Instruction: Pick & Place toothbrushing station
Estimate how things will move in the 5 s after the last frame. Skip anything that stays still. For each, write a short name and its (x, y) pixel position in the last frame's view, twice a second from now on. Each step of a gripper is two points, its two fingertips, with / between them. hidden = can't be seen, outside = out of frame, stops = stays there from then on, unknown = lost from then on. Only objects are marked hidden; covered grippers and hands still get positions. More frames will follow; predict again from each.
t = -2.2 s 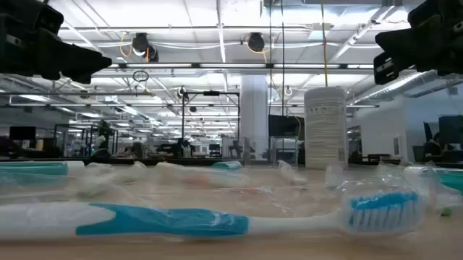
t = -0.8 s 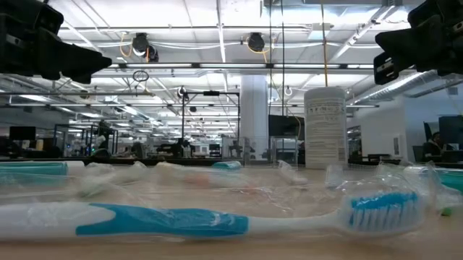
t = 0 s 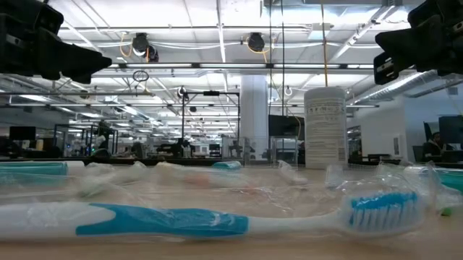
green wrapped toothbrush: hidden hidden hidden hidden hidden hidden hidden hidden hidden (127, 105) (179, 96)
robot's left gripper: (111, 62)/(101, 58) (112, 47)/(103, 39) (111, 20)/(102, 5) (119, 71)/(119, 58) (99, 89)/(104, 81) (16, 142)/(31, 145) outside/(9, 163) outside/(15, 174) (17, 171)/(20, 172) (126, 107)/(126, 107) (232, 39)/(232, 39)

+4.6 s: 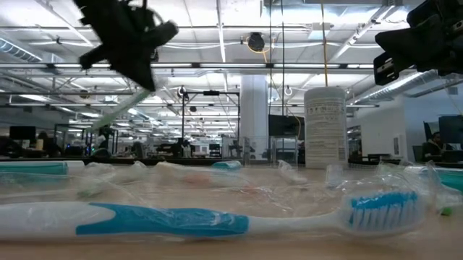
green wrapped toothbrush: (127, 105) (198, 93) (239, 99) (237, 128) (235, 133) (239, 135) (243, 137) stops
robot's left gripper: (158, 89)/(158, 89) (246, 38)/(247, 37) (239, 81)/(239, 80) (240, 113)/(241, 112) (239, 112)/(241, 112) (236, 118)/(246, 117) (224, 79)/(233, 76) (155, 39)/(160, 32) (122, 90)/(127, 85) (131, 96)/(135, 88) (146, 94)/(149, 87)
robot's right gripper: (379, 56)/(379, 56) (379, 56)/(379, 56) (379, 56)/(379, 56) (379, 56)/(379, 56) (379, 56)/(379, 56) (379, 56)/(379, 56) (379, 56)/(379, 56) (366, 62)/(366, 63) (353, 50)/(353, 51) (337, 55)/(337, 55) (279, 66)/(281, 75)

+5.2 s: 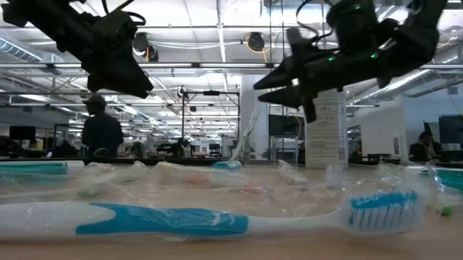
small teal mouthwash bottle: (227, 165) (227, 165) (227, 165) (228, 165) (229, 165) (230, 165) (236, 166) (243, 167) (244, 167) (247, 158) (254, 137)
robot's left gripper: (150, 95)/(154, 88) (160, 90)/(163, 83) (156, 89)/(158, 79) stops
robot's right gripper: (256, 90)/(260, 99) (215, 87)/(217, 91) (234, 124)/(231, 123) (238, 166)/(231, 158) (247, 179)/(239, 172) (252, 182)/(244, 177) (258, 185)/(250, 176) (275, 173)/(266, 166) (277, 175)/(268, 169) (272, 172)/(267, 169) (271, 148)/(267, 143)

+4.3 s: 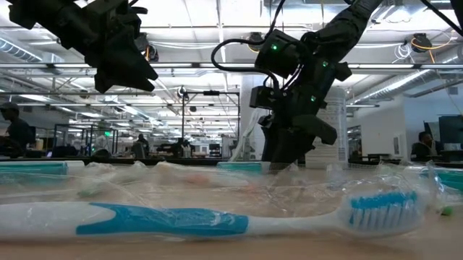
small teal mouthwash bottle: (244, 167) (251, 146) (258, 124) (265, 103) (263, 119) (261, 135) (260, 142) (260, 143) (261, 148) (255, 149) (255, 149)
robot's right gripper: (275, 174)/(269, 169) (270, 166)/(266, 163) (277, 97)/(273, 91) (281, 94)/(275, 90) (273, 114)/(267, 111) (274, 126)/(266, 122) (271, 130)/(264, 126) (272, 130)/(265, 126) (276, 132)/(267, 127) (272, 124)/(264, 115) (266, 111)/(262, 101)

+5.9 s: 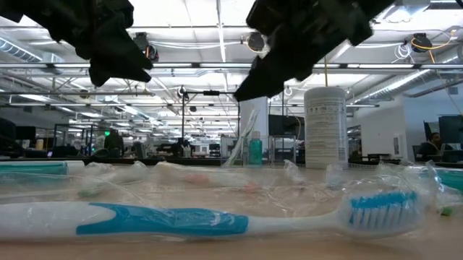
gray wrapped toothbrush: (294, 174) (294, 174) (294, 174) (296, 174) (305, 173) (308, 170) (297, 147) (280, 94) (284, 100) (282, 120) (286, 130)
robot's left gripper: (152, 79)/(153, 67) (163, 58)/(163, 45) (172, 52)/(173, 39) (169, 58)/(171, 47) (170, 57)/(171, 45) (168, 61)/(169, 50) (165, 67)/(166, 56) (165, 67)/(166, 56) (165, 68)/(168, 59) (165, 68)/(168, 58) (163, 66)/(166, 56)
robot's right gripper: (250, 87)/(244, 96) (318, 81)/(318, 88) (298, 135)/(304, 143) (294, 153)/(303, 159) (288, 166)/(297, 171) (286, 167)/(287, 167) (268, 117)/(268, 117) (276, 45)/(276, 45) (281, 66)/(281, 66) (276, 92)/(276, 92) (287, 101)/(288, 100)

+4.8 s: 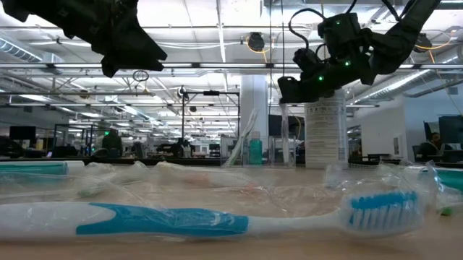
red wrapped toothbrush: (100, 173) (100, 173) (100, 173) (100, 173) (100, 173) (102, 172) (111, 154) (188, 86) (231, 74) (238, 106) (231, 131)
robot's left gripper: (164, 67)/(167, 57) (161, 70)/(164, 59) (139, 86)/(138, 71) (120, 131)/(109, 121) (114, 153)/(88, 156) (107, 182)/(81, 188) (113, 163)/(112, 163) (226, 42)/(227, 42) (243, 52)/(244, 51) (246, 83)/(247, 82) (234, 112)/(239, 111)
robot's right gripper: (285, 99)/(285, 99) (286, 101)/(289, 100) (293, 83)/(300, 82) (298, 60)/(305, 61) (298, 60)/(305, 61) (299, 64)/(306, 64) (299, 64)/(306, 64) (299, 63)/(305, 63) (299, 63)/(306, 64) (299, 64)/(306, 65) (300, 67)/(307, 67)

